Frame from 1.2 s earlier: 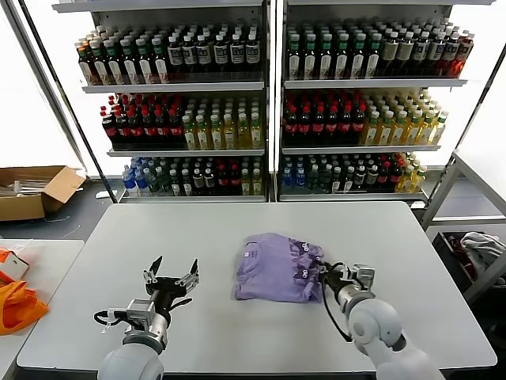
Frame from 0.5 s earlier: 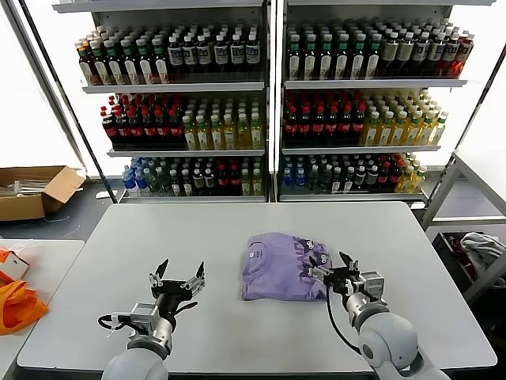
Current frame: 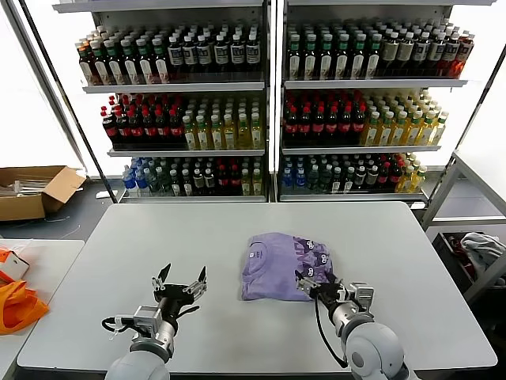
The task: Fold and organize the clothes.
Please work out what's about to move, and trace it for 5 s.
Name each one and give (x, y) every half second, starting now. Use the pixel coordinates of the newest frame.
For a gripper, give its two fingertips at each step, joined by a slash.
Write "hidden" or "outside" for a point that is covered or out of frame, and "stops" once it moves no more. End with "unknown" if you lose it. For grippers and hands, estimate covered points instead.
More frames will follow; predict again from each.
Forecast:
folded purple T-shirt: (285, 268) (289, 270) (294, 272) (296, 272) (296, 272) (296, 272) (297, 273) (299, 275) (300, 275) (298, 276) (296, 276)
robot's left gripper: (170, 265)/(203, 268) (175, 270)/(207, 273) (176, 271)/(208, 274) (176, 273)/(208, 275) (178, 274)/(210, 277) (178, 275)/(210, 278) (178, 273)/(210, 276) (175, 272)/(208, 275) (172, 274)/(205, 276) (174, 274)/(206, 276) (176, 276)/(209, 279)
robot's right gripper: (325, 274)/(296, 273) (322, 289)/(295, 284) (333, 286)/(305, 283) (323, 289)/(294, 286) (329, 288)/(300, 283) (330, 293)/(302, 287) (334, 306)/(306, 299) (345, 262)/(314, 259) (327, 249)/(297, 250) (314, 258)/(286, 260) (315, 250)/(286, 251)

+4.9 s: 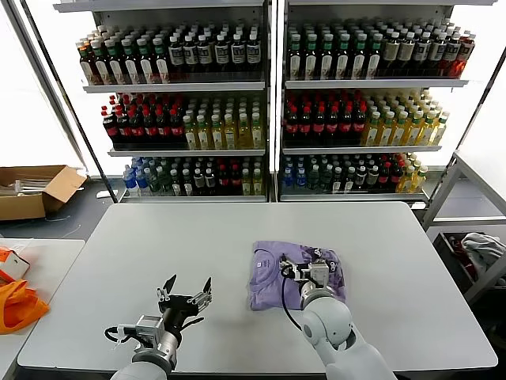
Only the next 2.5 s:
robot's left gripper: (175, 276)/(208, 279) (179, 276)/(212, 279) (177, 276)/(210, 279) (174, 268)/(208, 270) (166, 258)/(201, 260) (163, 257)/(200, 259)
robot's right gripper: (313, 253)/(284, 254) (331, 252)/(301, 251) (337, 265)/(309, 260) (352, 246)/(322, 243) (393, 253)/(357, 255) (404, 262)/(366, 264)

